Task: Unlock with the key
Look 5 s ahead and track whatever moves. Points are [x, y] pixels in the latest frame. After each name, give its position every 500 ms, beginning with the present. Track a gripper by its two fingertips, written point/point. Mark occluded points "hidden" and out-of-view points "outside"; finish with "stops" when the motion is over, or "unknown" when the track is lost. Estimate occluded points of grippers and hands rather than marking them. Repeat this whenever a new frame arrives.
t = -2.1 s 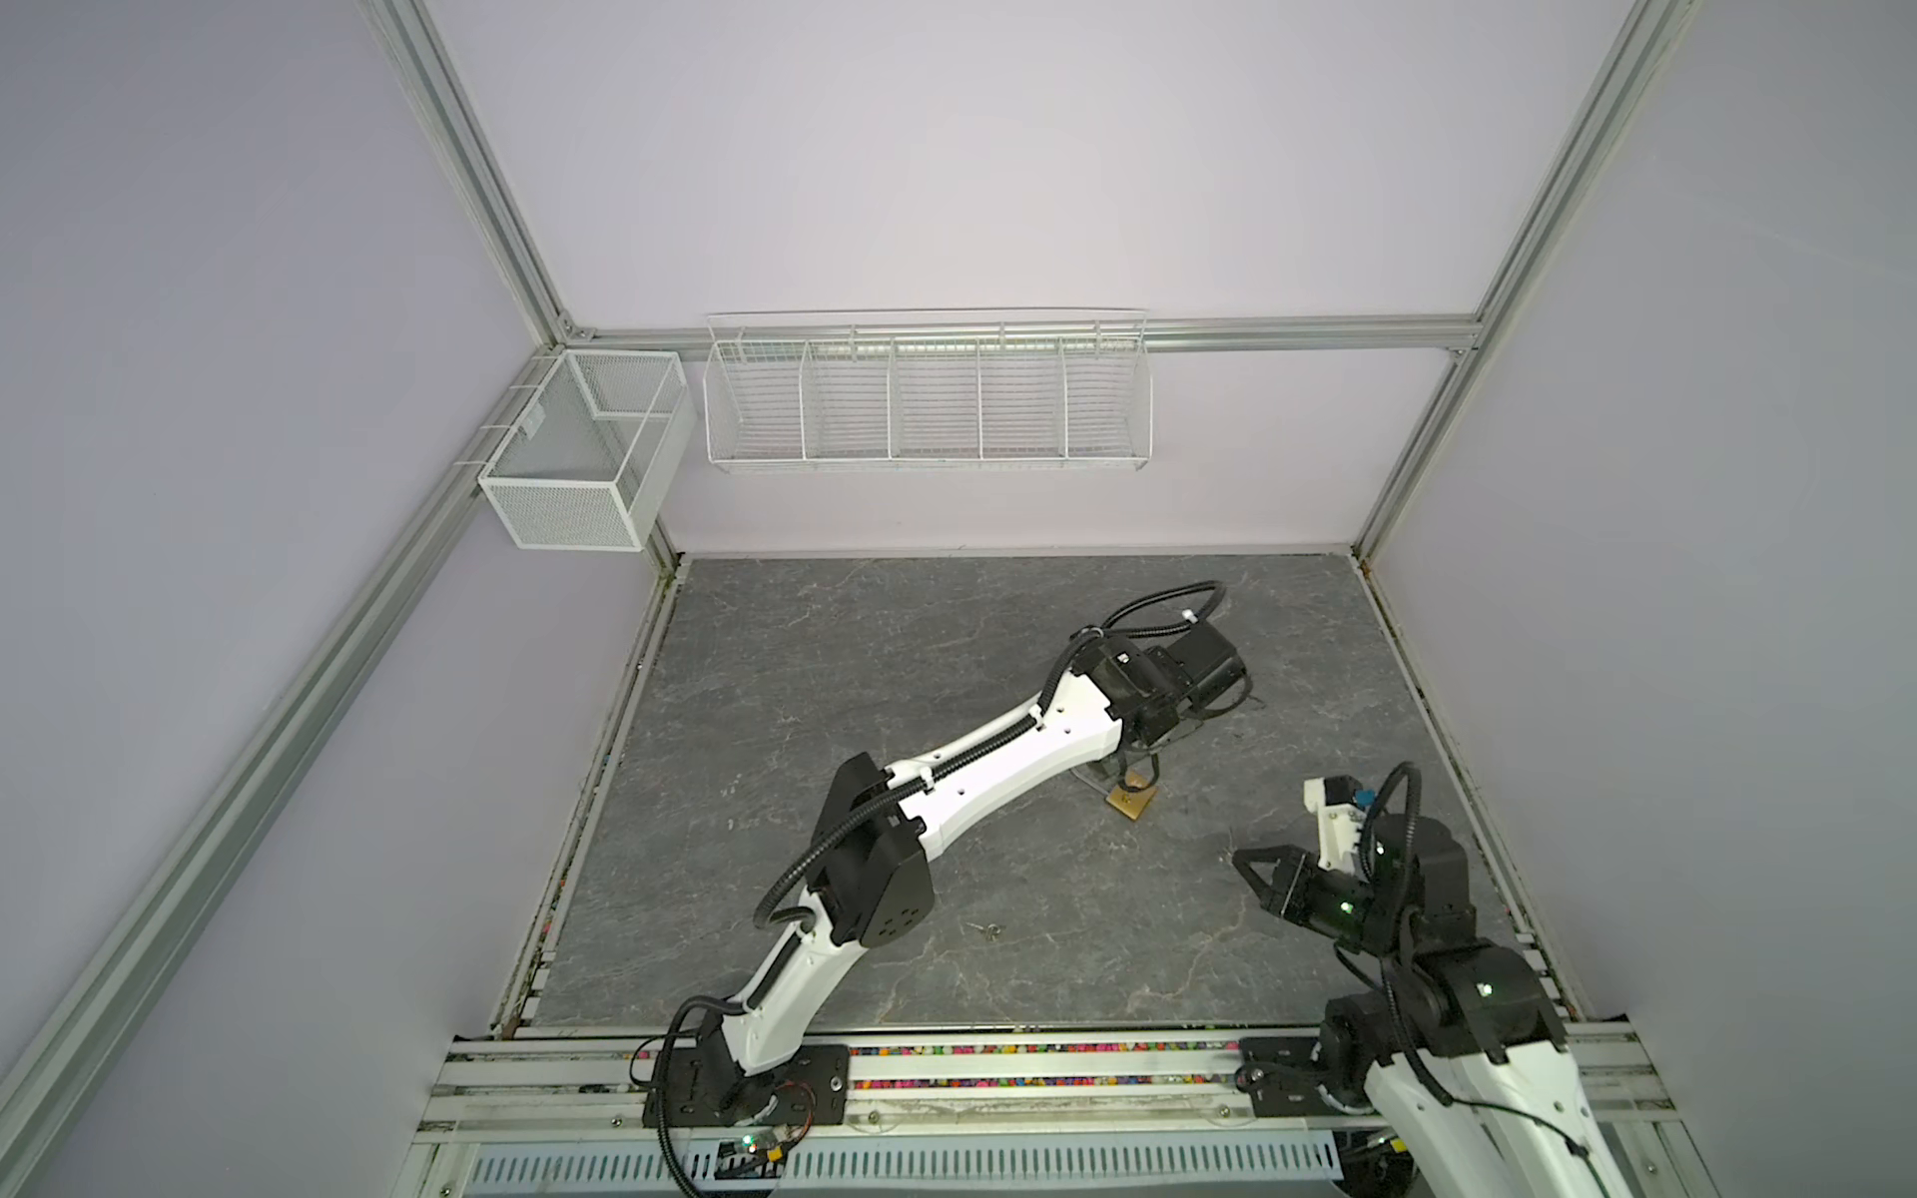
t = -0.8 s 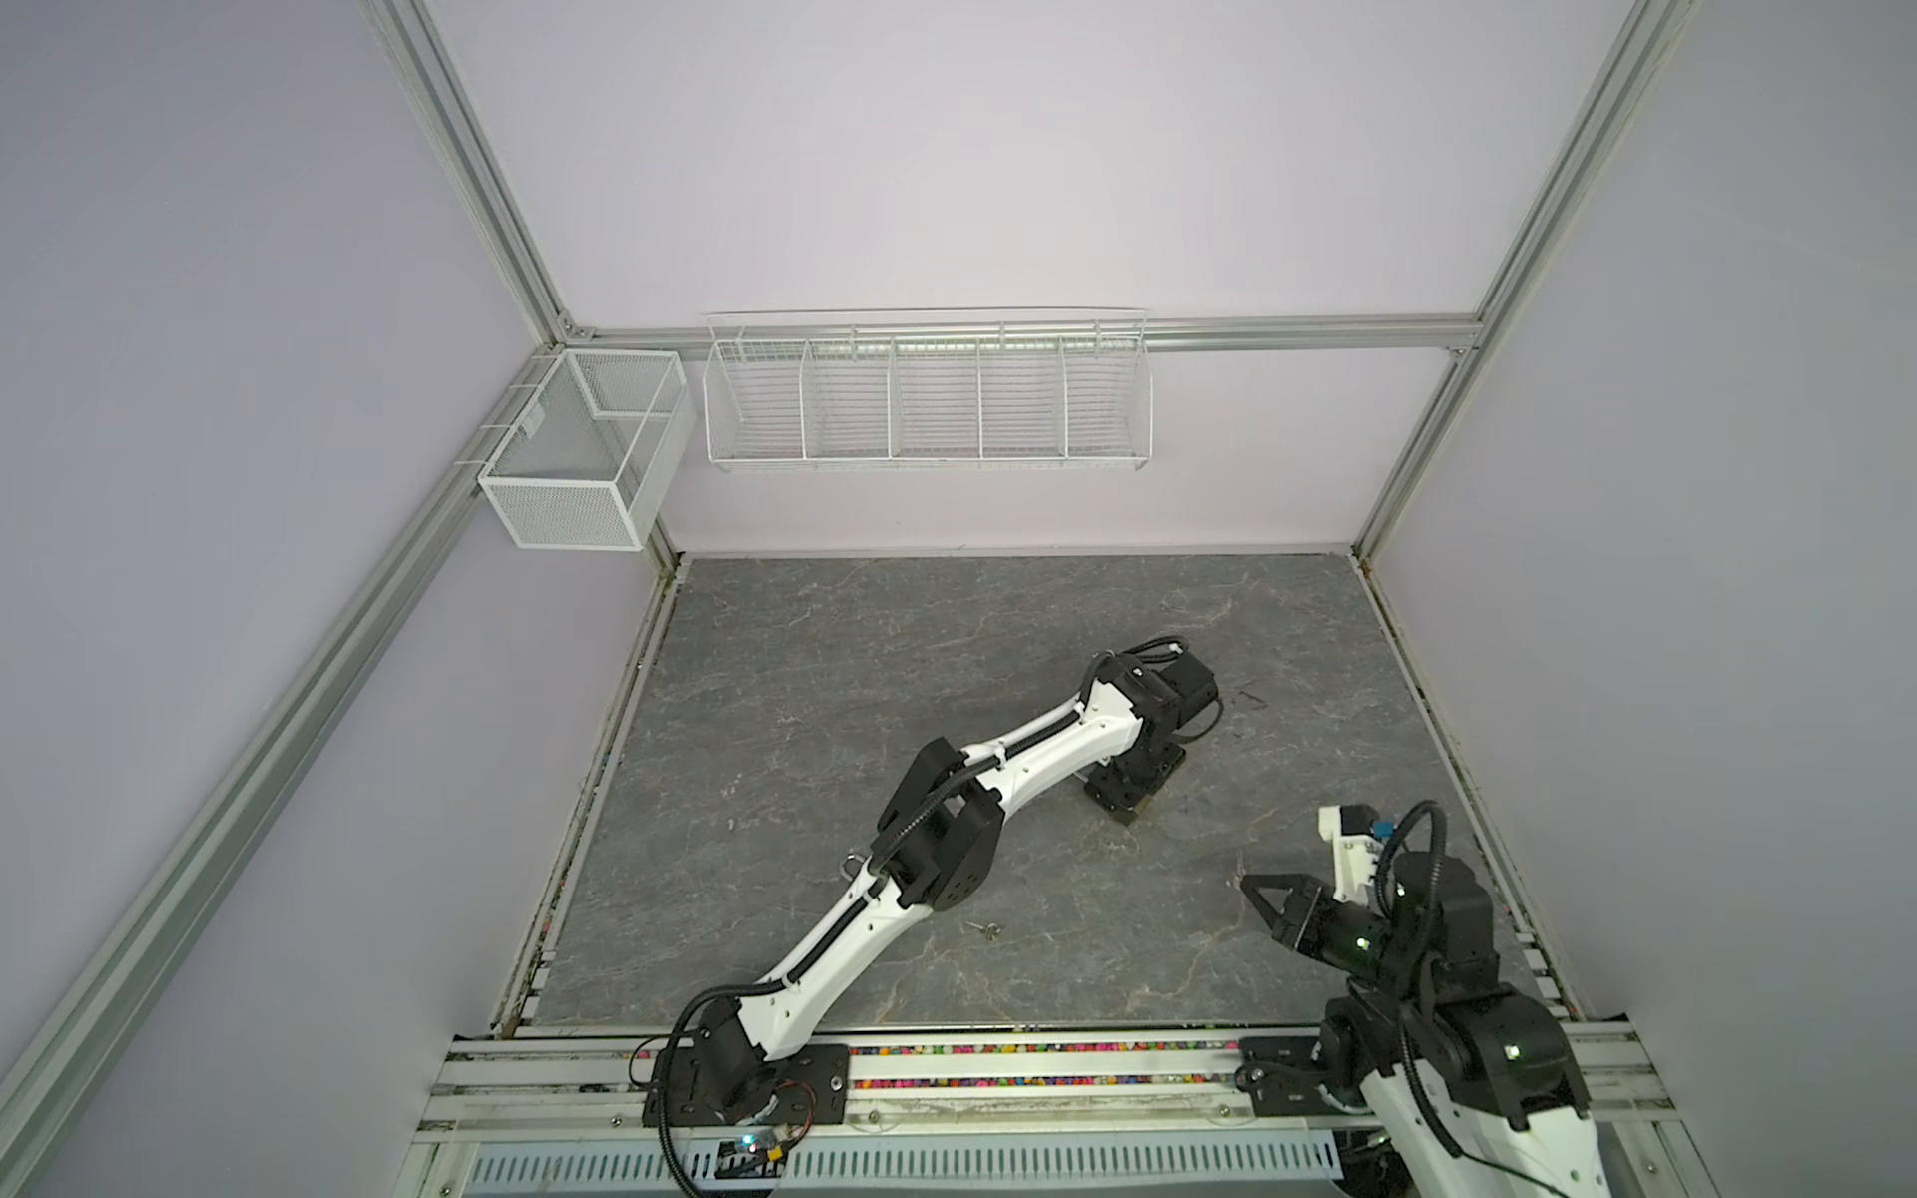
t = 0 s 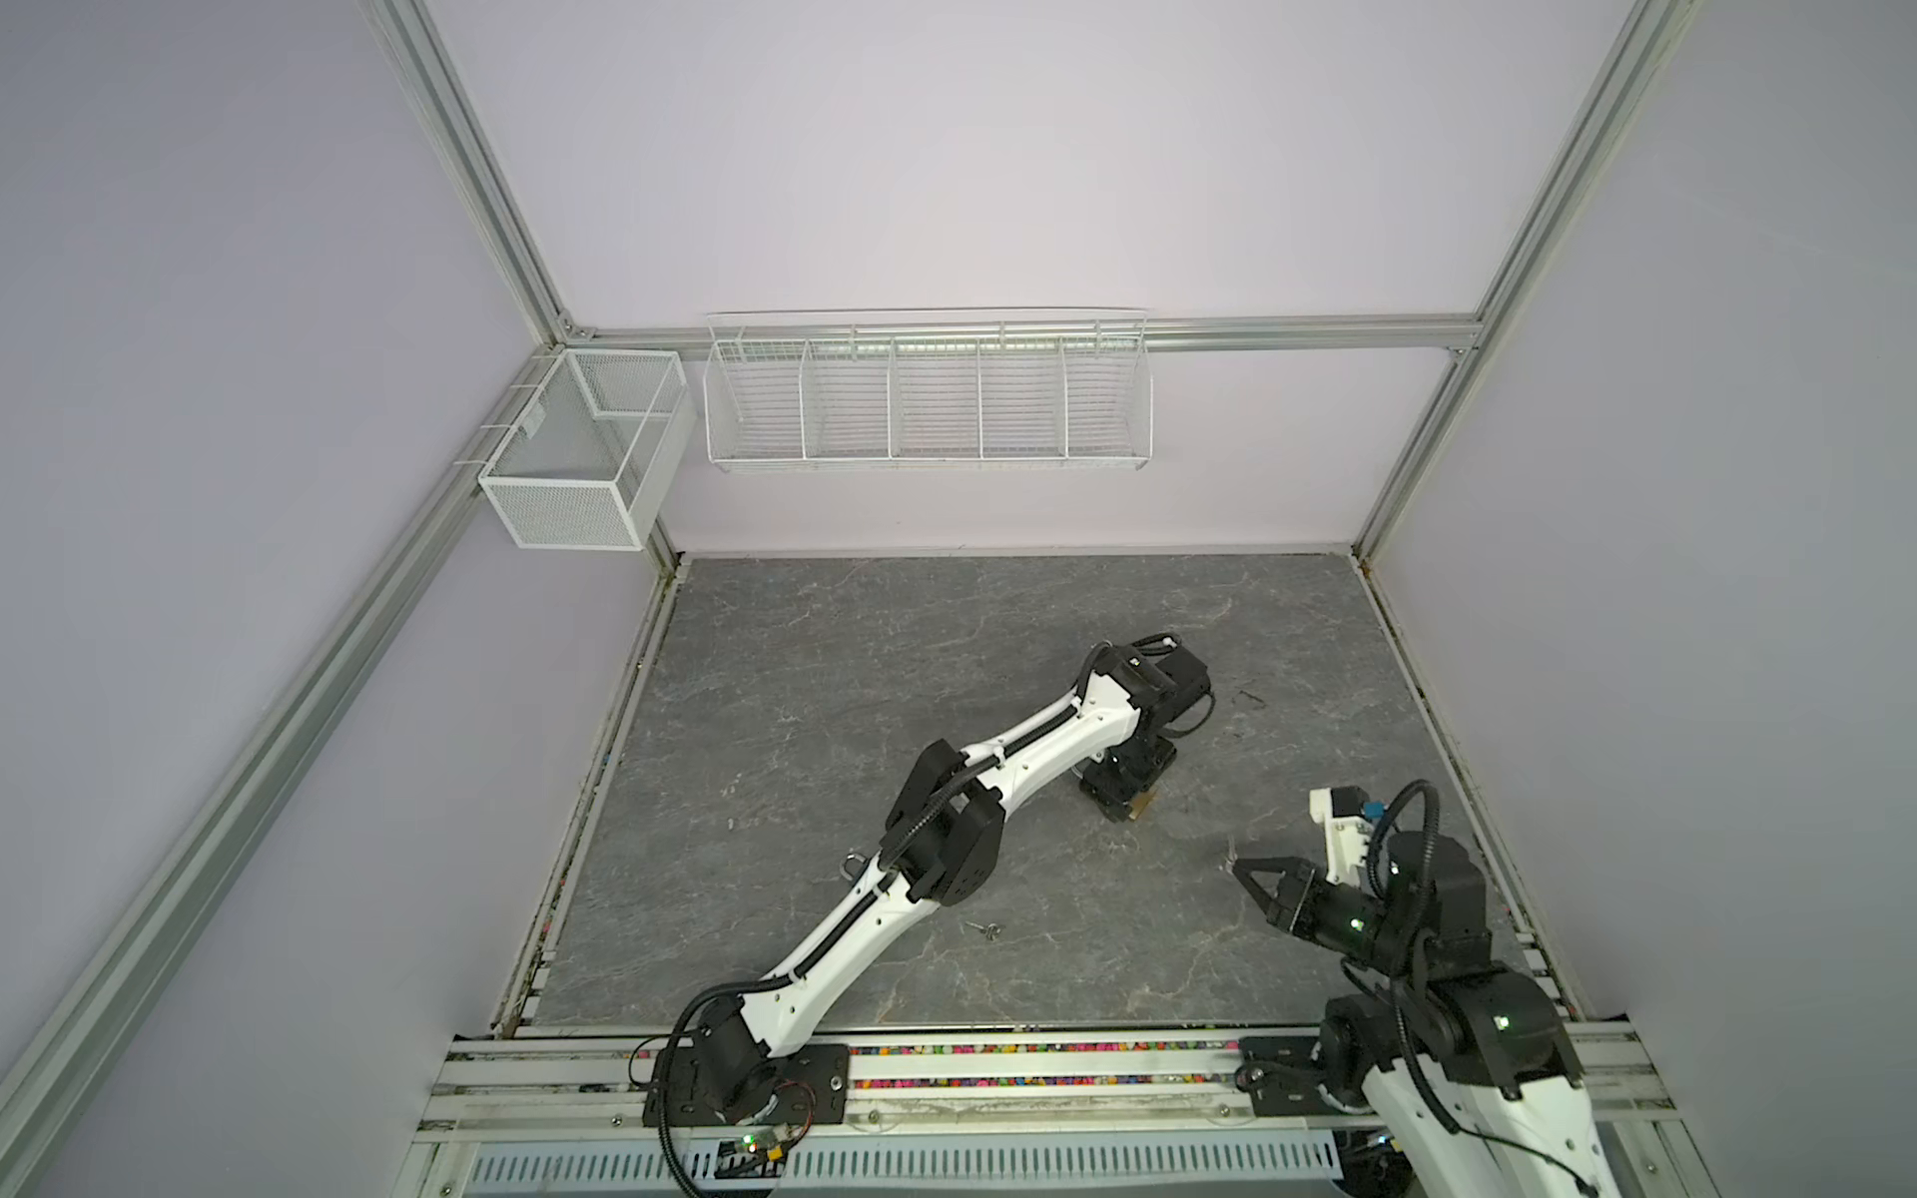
brass padlock with long shackle: [1123, 797] [1102, 824] [1088, 832] [1080, 837] [1078, 839] [1078, 839] hidden hidden hidden hidden hidden
small silver key: [1231, 857] [1228, 854] [1228, 854] [1227, 855] [1225, 857] [1225, 857] [1204, 859] [1173, 853] [1143, 845] stops
left gripper: [1123, 812]/[1144, 791] [1099, 833]/[1123, 815] [1085, 847]/[1107, 829] [1077, 855]/[1098, 837] [1075, 857]/[1096, 839] [1075, 857]/[1096, 839] [1058, 852]/[1079, 834] [1067, 842]/[1086, 824] [1089, 829]/[1107, 811] [1096, 826]/[1114, 808] [1106, 823]/[1124, 805]
right gripper: [1234, 869]/[1234, 860] [1231, 866]/[1231, 857] [1231, 866]/[1231, 857] [1230, 868]/[1230, 859] [1228, 872]/[1228, 863] [1228, 872]/[1228, 863] [1207, 872]/[1209, 863] [1178, 864]/[1181, 855] [1149, 853]/[1151, 844] [1143, 849]/[1143, 840] [1138, 844]/[1138, 835]

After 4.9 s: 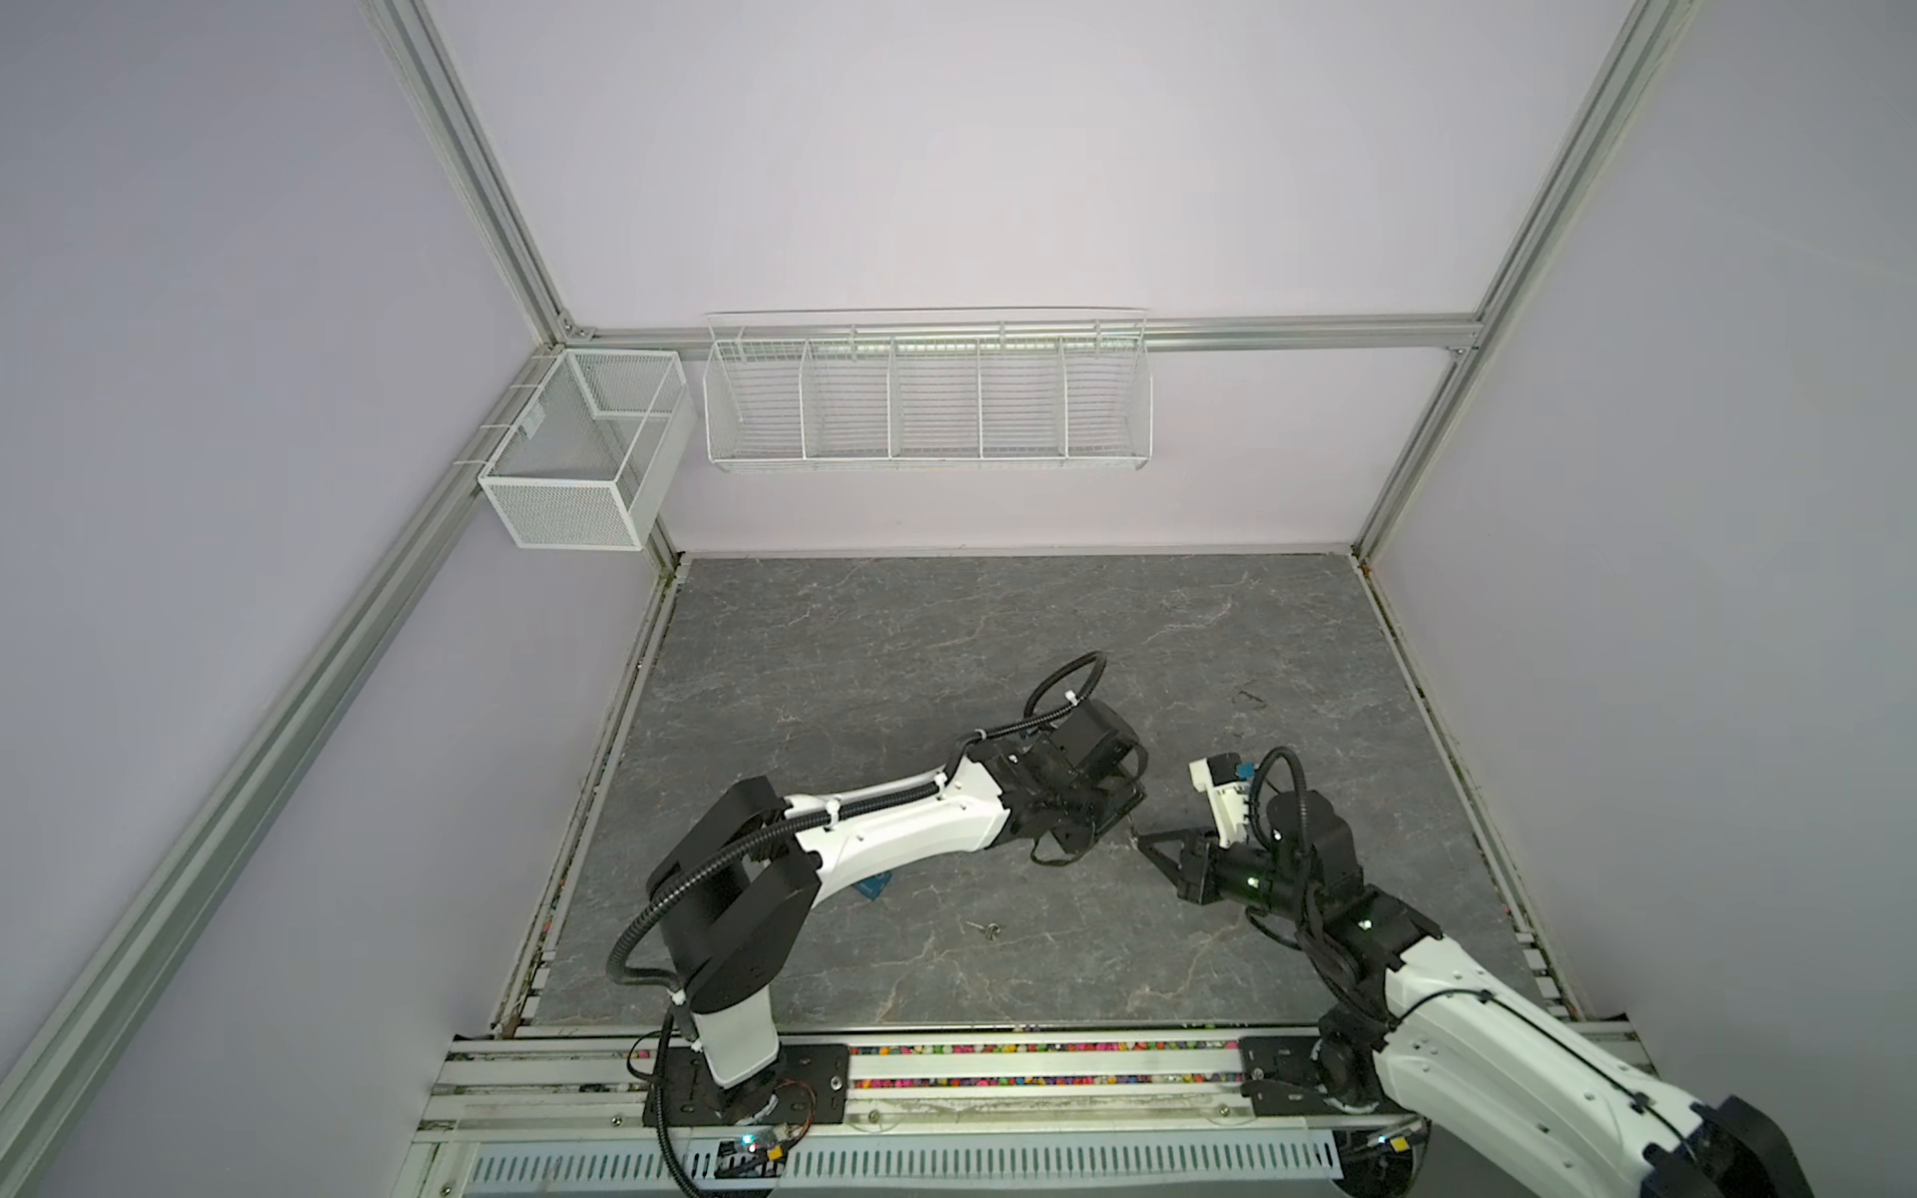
small silver key: [1132, 836] [1133, 832] [1135, 829] [1138, 824] [1145, 819] [1151, 812] [1156, 803] hidden hidden hidden [1156, 797]
left gripper: [1105, 824]/[1123, 806] [1110, 822]/[1127, 803] [1114, 821]/[1130, 801] [1121, 818]/[1135, 797] [1129, 813]/[1142, 792] [1137, 807]/[1149, 786] [1144, 800]/[1156, 779] [1152, 803]/[1164, 782] [1159, 805]/[1171, 784] [1155, 798]/[1163, 777] [1154, 786]/[1149, 765]
right gripper: [1138, 845]/[1138, 836] [1138, 840]/[1138, 831] [1138, 835]/[1138, 826] [1141, 830]/[1141, 821] [1148, 825]/[1148, 816] [1154, 818]/[1154, 810] stops

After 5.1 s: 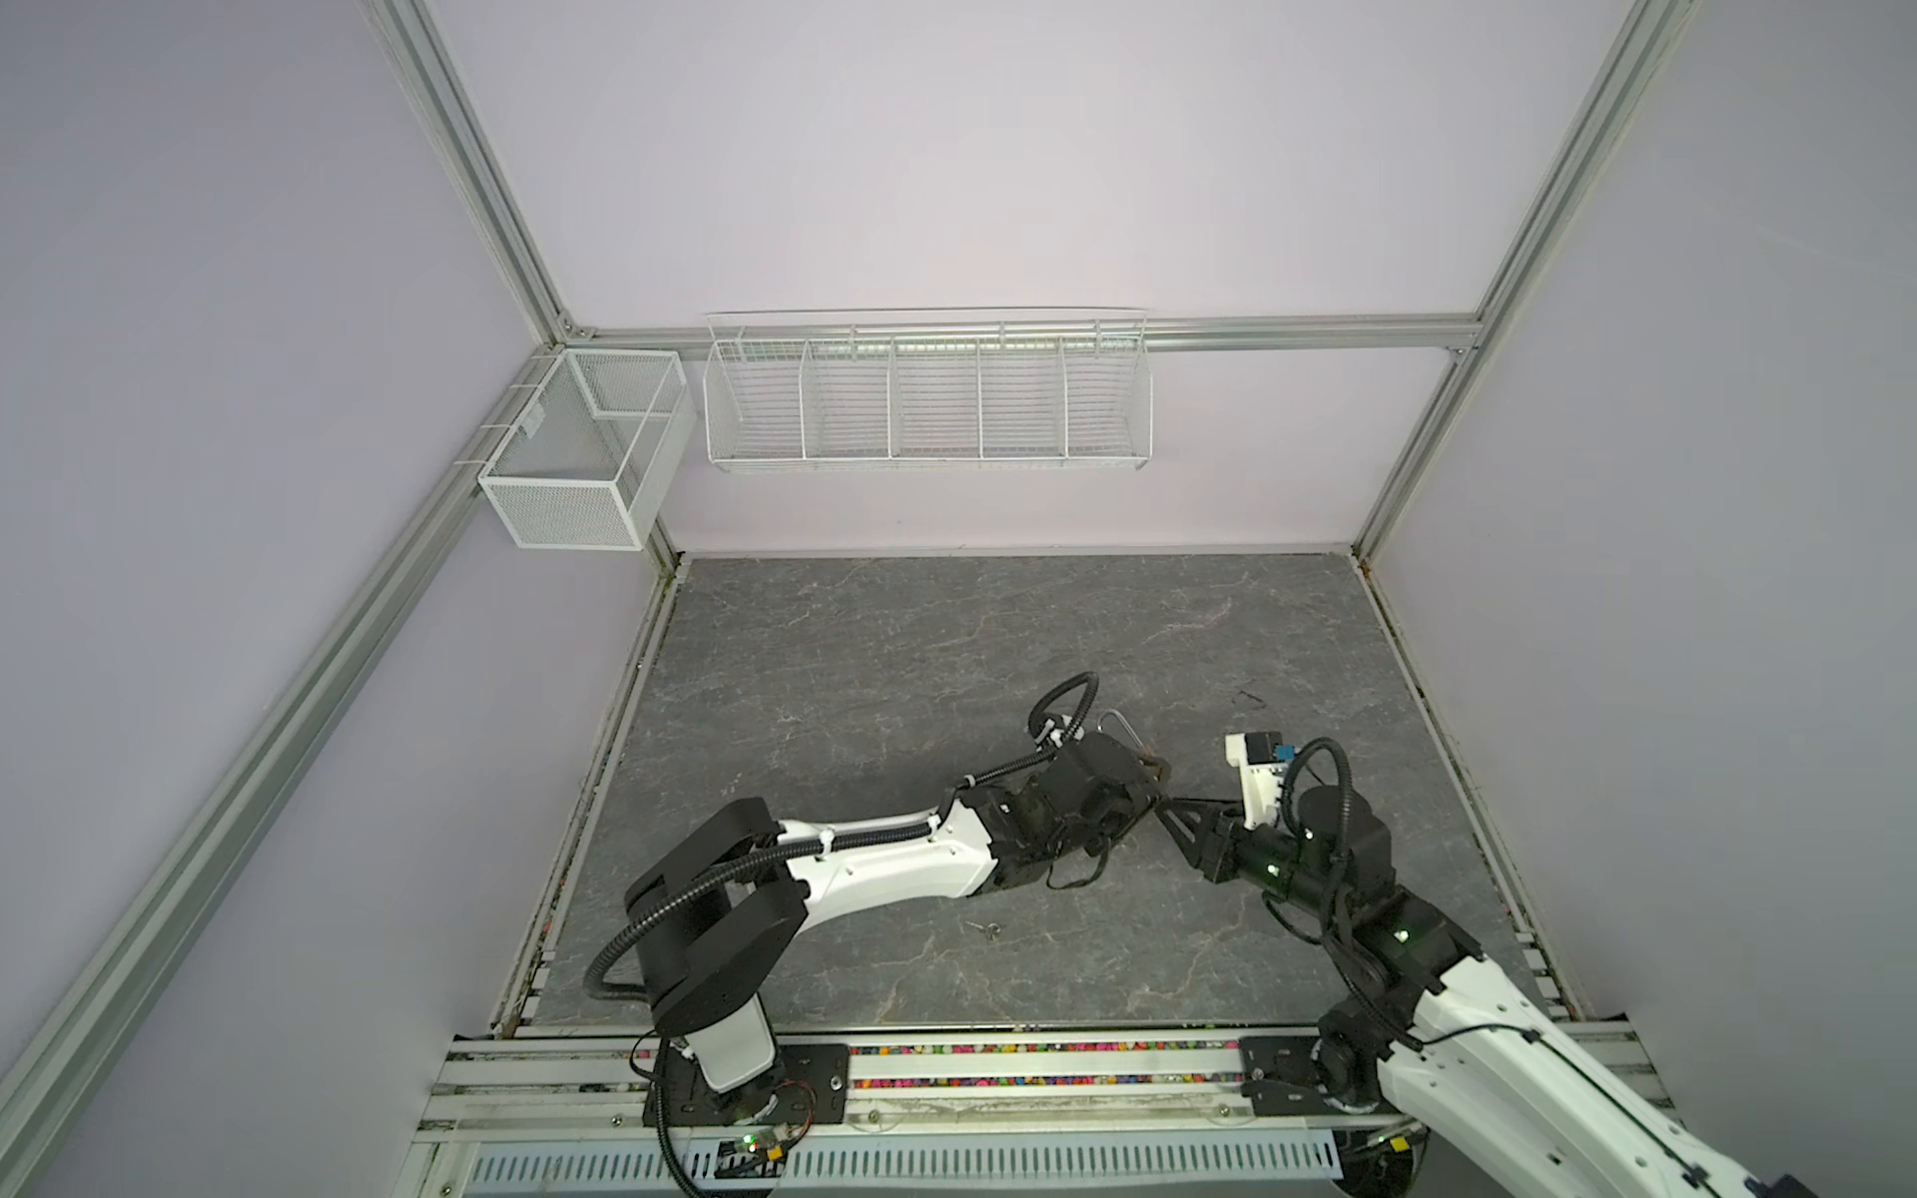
brass padlock with long shackle: [1141, 758] [1139, 758] [1133, 749] [1129, 721] [1140, 716] [1140, 730] [1142, 744] [1151, 754] [1145, 756] [1129, 750] [1132, 746]
small silver key: [1156, 797] [1156, 792] [1153, 782] [1148, 759] [1158, 755] [1142, 783] [1131, 810] [1135, 826] [1135, 830] hidden hidden
left gripper: [1153, 785]/[1147, 764] [1151, 785]/[1142, 764] [1147, 776]/[1136, 758] [1144, 751]/[1127, 738] [1155, 746]/[1140, 734] [1147, 770]/[1138, 755] [1145, 793]/[1139, 775] [1154, 805]/[1148, 787] [1150, 805]/[1145, 787] stops
right gripper: [1156, 809]/[1159, 800] [1156, 801]/[1159, 795] [1156, 791]/[1156, 783] [1153, 766]/[1156, 757] [1164, 764]/[1167, 752] [1162, 762]/[1166, 750] [1163, 754]/[1170, 739] [1170, 741]/[1169, 717] [1162, 738]/[1150, 713] [1149, 729]/[1155, 712] [1148, 727]/[1149, 709]

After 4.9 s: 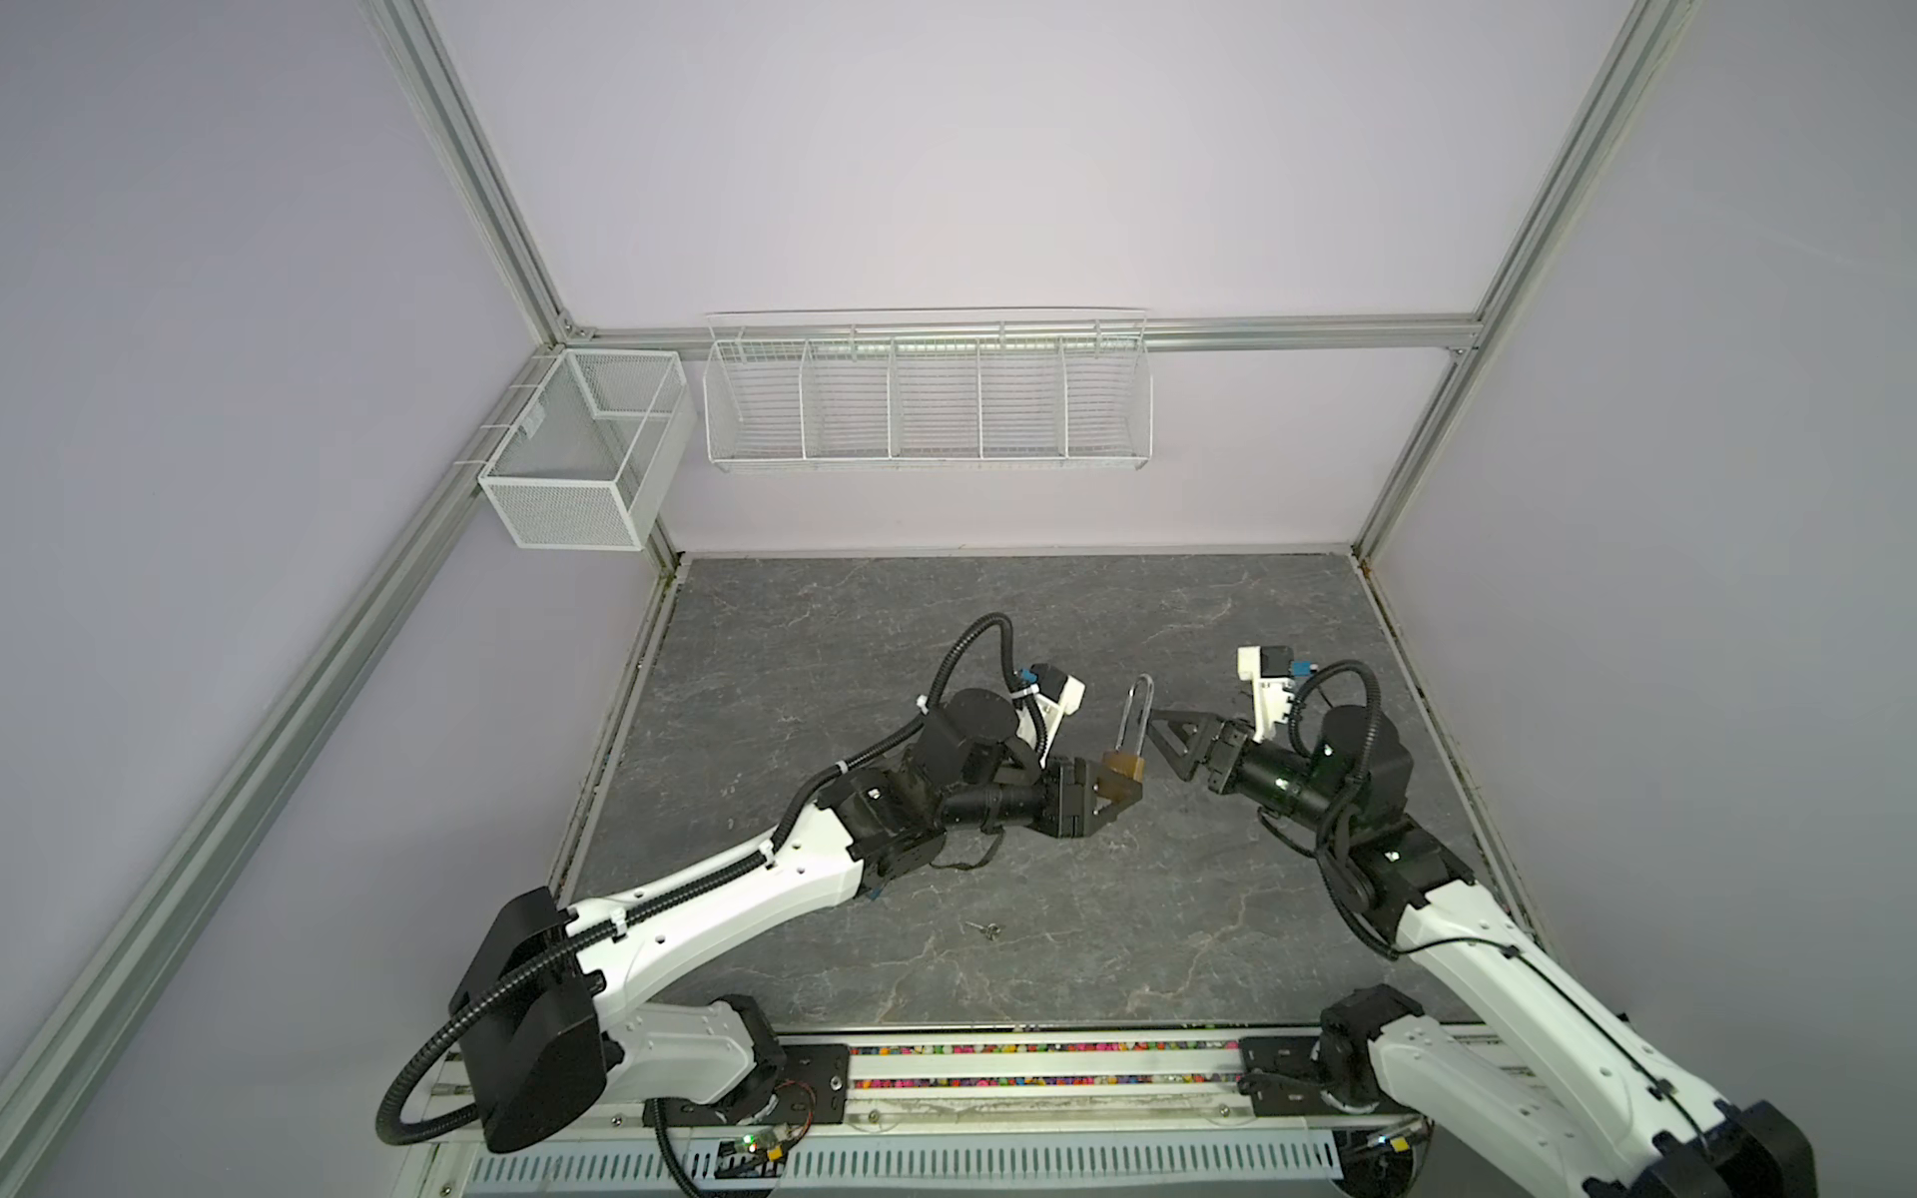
brass padlock with long shackle: [1129, 746] [1142, 749] [1133, 749] [1120, 746] [1107, 726] [1145, 747] [1166, 791] [1156, 791] hidden hidden [1171, 761]
left gripper: [1138, 794]/[1135, 776] [1148, 795]/[1142, 778] [1139, 791]/[1133, 773] [1122, 787]/[1115, 769] [1105, 777]/[1092, 763] [1139, 796]/[1124, 784] [1162, 817]/[1147, 805] [1143, 815]/[1127, 804] [1133, 812]/[1116, 802] [1150, 807]/[1137, 793] [1168, 801]/[1158, 784]
right gripper: [1147, 725]/[1153, 710] [1153, 738]/[1129, 709] [1151, 743]/[1134, 721] [1146, 746]/[1156, 732] [1163, 758]/[1175, 746] [1197, 795]/[1208, 786] [1219, 833]/[1228, 824] [1218, 833]/[1227, 824] [1211, 824]/[1220, 813] [1197, 804]/[1207, 788] [1183, 783]/[1195, 763]

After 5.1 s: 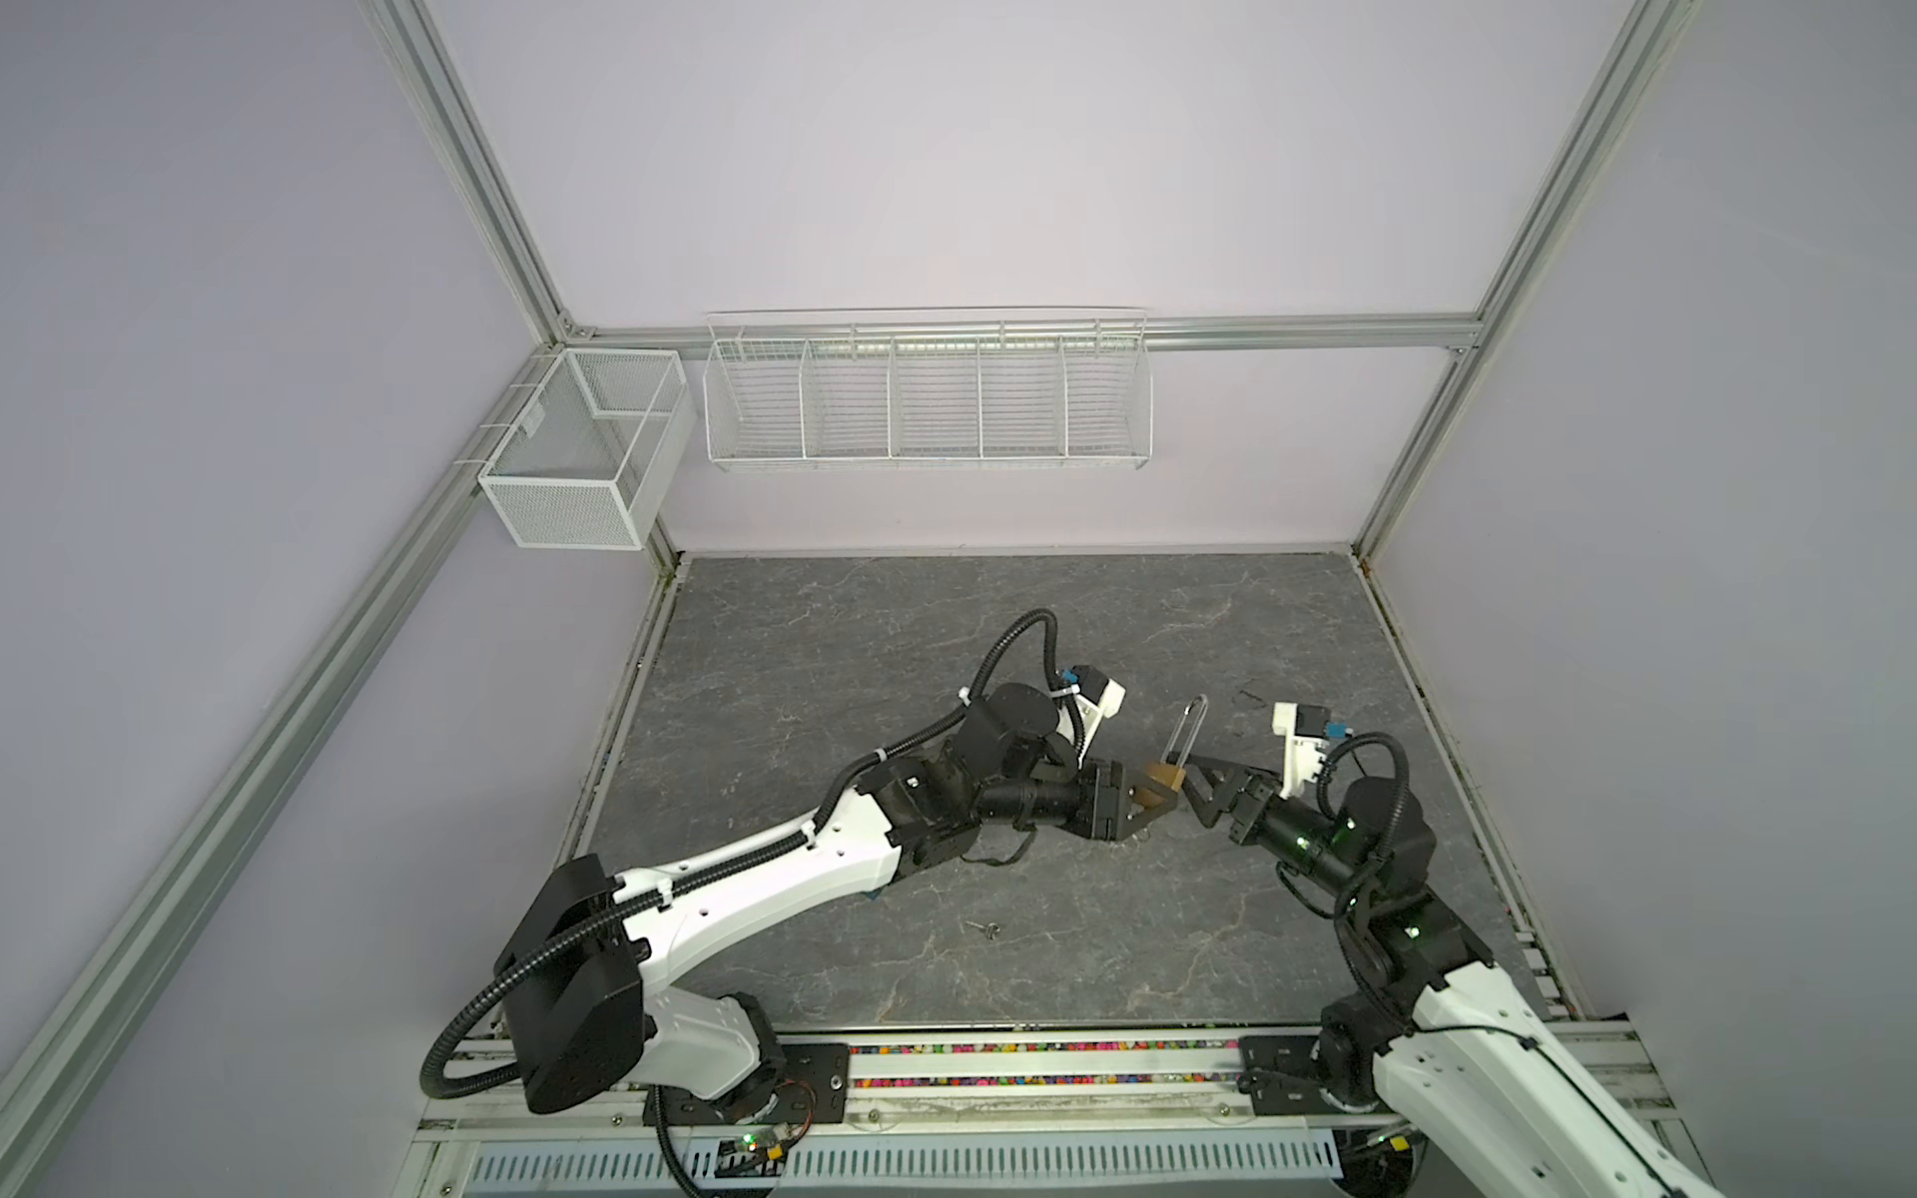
brass padlock with long shackle: [1171, 761] [1171, 766] [1165, 761] [1157, 750] [1165, 755] [1169, 762] [1157, 765] [1136, 788] [1113, 812] [1111, 782] [1114, 787]
left gripper: [1171, 800]/[1162, 782] [1171, 807]/[1162, 789] [1166, 803]/[1157, 785] [1160, 792]/[1151, 774] [1167, 797]/[1158, 779] [1169, 800]/[1160, 782] [1155, 793]/[1146, 775] [1137, 800]/[1134, 781] [1113, 807]/[1125, 788] [1096, 779]/[1114, 764] [1104, 779]/[1129, 769]
right gripper: [1180, 779]/[1192, 758] [1184, 764]/[1173, 735] [1181, 754]/[1172, 725] [1175, 752]/[1189, 731] [1181, 751]/[1179, 725] [1184, 749]/[1165, 720] [1179, 751]/[1178, 731] [1181, 761]/[1195, 749] [1174, 783]/[1188, 766] [1138, 791]/[1156, 764] [1193, 821]/[1209, 806]

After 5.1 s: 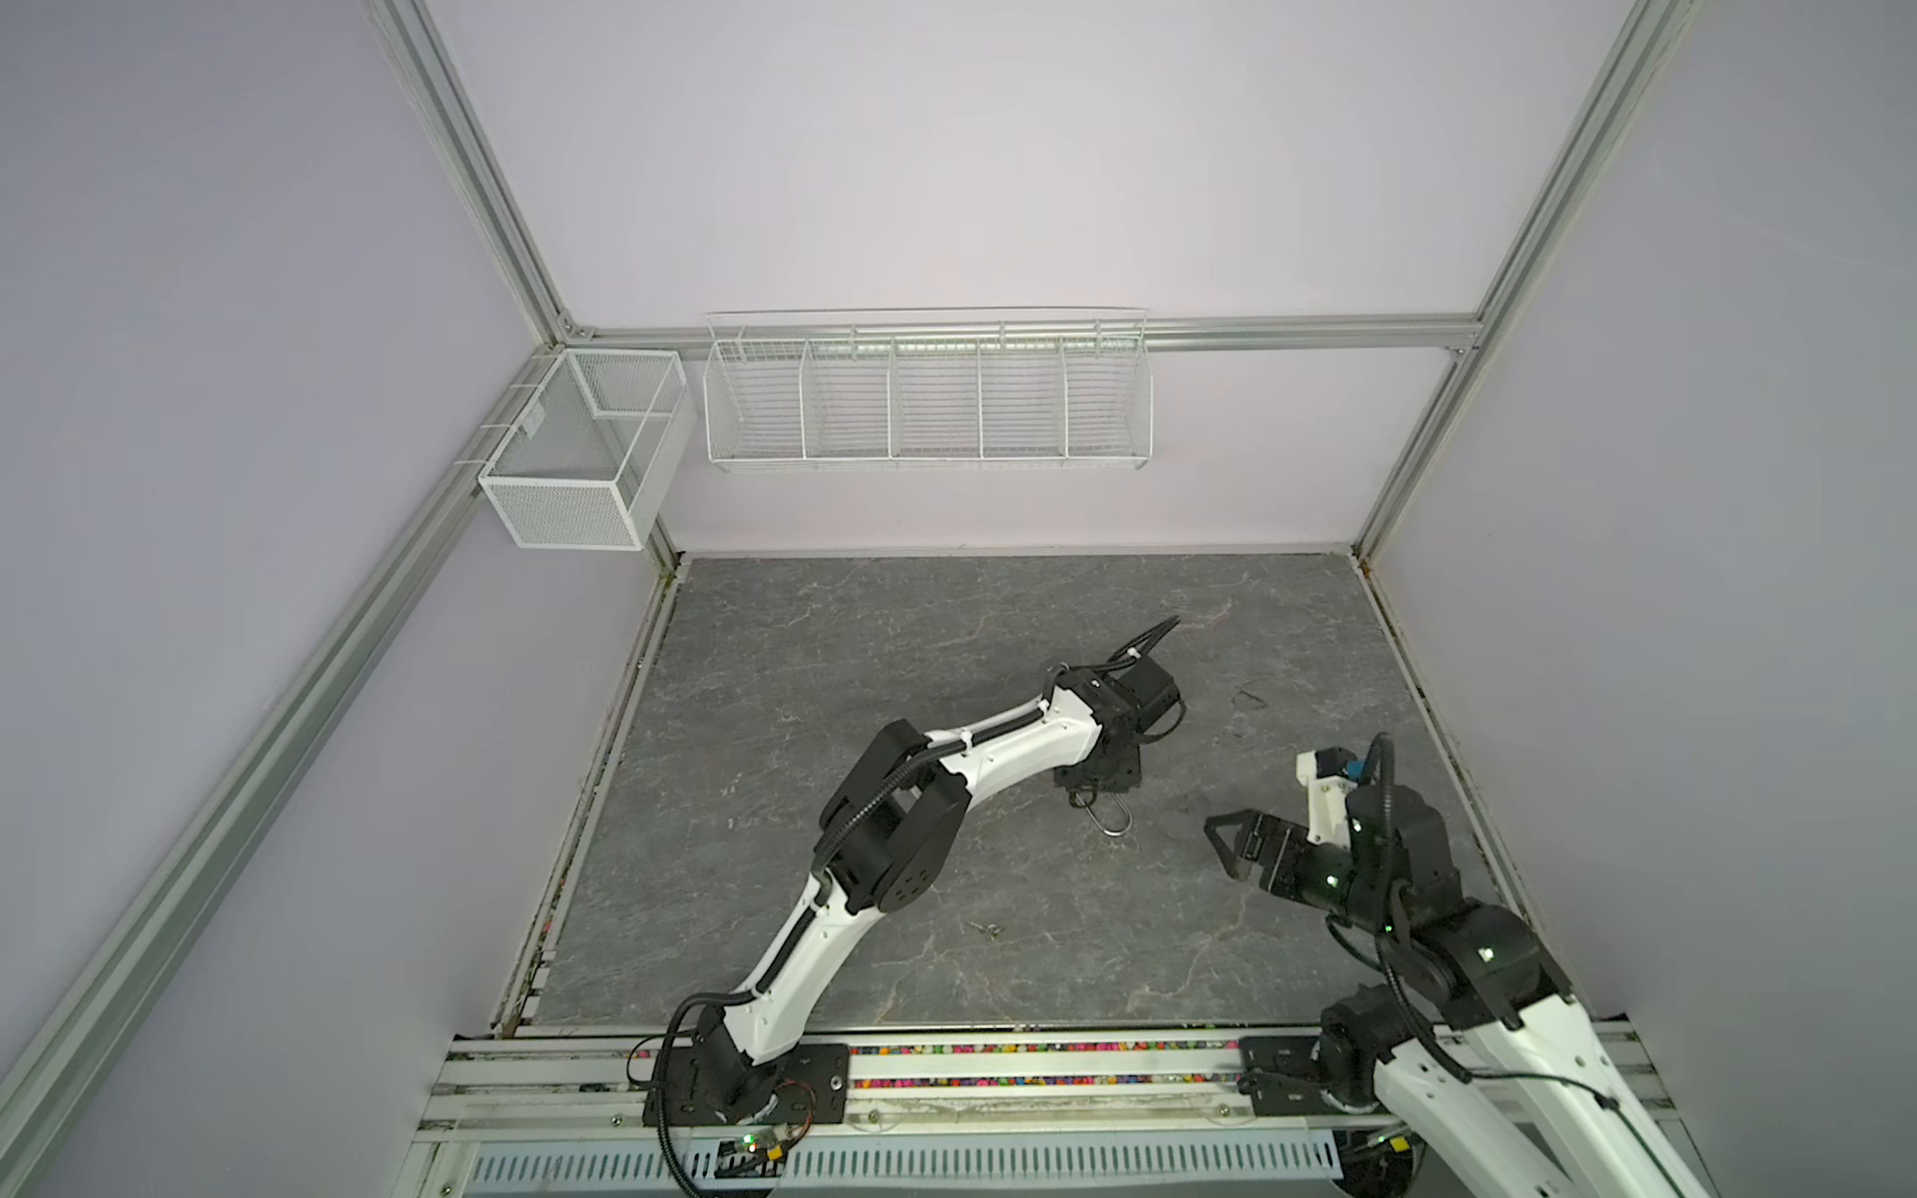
brass padlock with long shackle: [1114, 788] [1082, 724] [1067, 685] stops
left gripper: [1105, 779]/[1132, 770] [1083, 721]/[1110, 712] [1057, 692]/[1071, 661] [990, 783]/[993, 728] [900, 912]/[916, 866] [874, 918]/[892, 871] [870, 915]/[888, 867] [870, 913]/[888, 866] [890, 910]/[908, 864] [922, 894]/[937, 843] [944, 875]/[955, 815]
right gripper: [1204, 827]/[1219, 815] [1212, 838]/[1225, 826] [1203, 847]/[1217, 834] [1132, 876]/[1150, 858] [1027, 913]/[1048, 908] [987, 918]/[1011, 931] [990, 932]/[1006, 929] [990, 939]/[1000, 928] [999, 936]/[1008, 927] [1021, 909]/[1030, 900] [1039, 872]/[1048, 863]

